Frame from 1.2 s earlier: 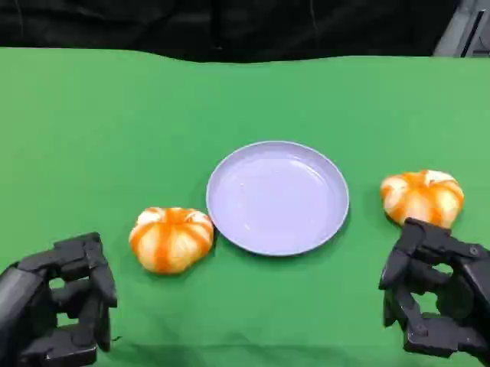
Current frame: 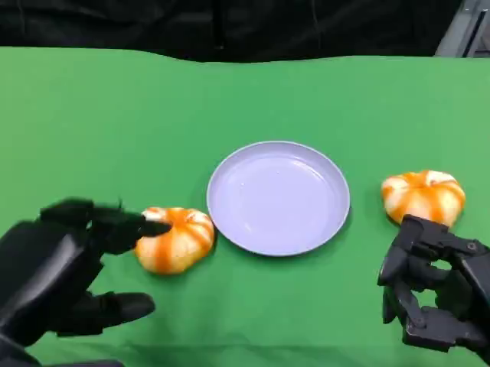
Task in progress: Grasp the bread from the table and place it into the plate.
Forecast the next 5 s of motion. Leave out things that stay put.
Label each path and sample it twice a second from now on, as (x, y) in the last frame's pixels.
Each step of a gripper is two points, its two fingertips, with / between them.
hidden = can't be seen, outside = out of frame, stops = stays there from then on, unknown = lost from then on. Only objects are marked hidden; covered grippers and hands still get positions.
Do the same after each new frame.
orange-striped bread roll: (172, 239) (172, 239) (172, 239) (173, 239) (173, 238) (174, 238) (174, 237) (176, 236) (177, 236) (179, 233) (177, 229)
left gripper: (152, 305)/(169, 227) (158, 301)/(181, 211) (166, 290)/(186, 206) (170, 283)/(188, 208) (171, 278)/(188, 211) (172, 273)/(188, 214) (173, 270)/(188, 216) (174, 267)/(188, 217) (174, 265)/(189, 218) (177, 260)/(192, 217) (176, 257)/(192, 215)
right gripper: (387, 321)/(381, 284) (393, 319)/(387, 281) (396, 320)/(390, 281) (396, 321)/(390, 282) (395, 323)/(389, 284) (395, 324)/(389, 285) (395, 325)/(389, 286) (396, 325)/(390, 286) stops

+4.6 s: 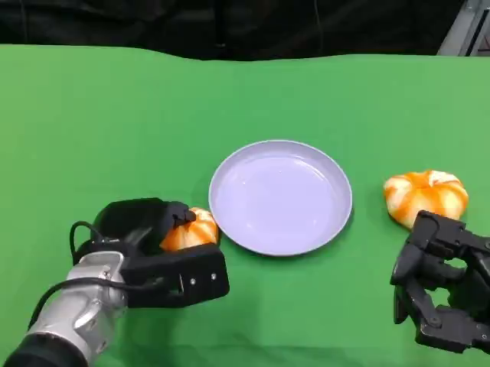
orange-striped bread roll: (179, 232) (176, 229) (146, 214) (184, 189) (223, 186) (253, 191) (247, 202) (243, 210) stops
left gripper: (178, 259)/(193, 216) (176, 257)/(191, 215) (153, 245)/(159, 199) (190, 221)/(196, 175) (224, 216)/(236, 173) (249, 217)/(269, 174) (236, 225)/(269, 164) (222, 238)/(262, 173) (196, 288)/(219, 264) (145, 363)/(149, 346) (132, 351)/(131, 325)

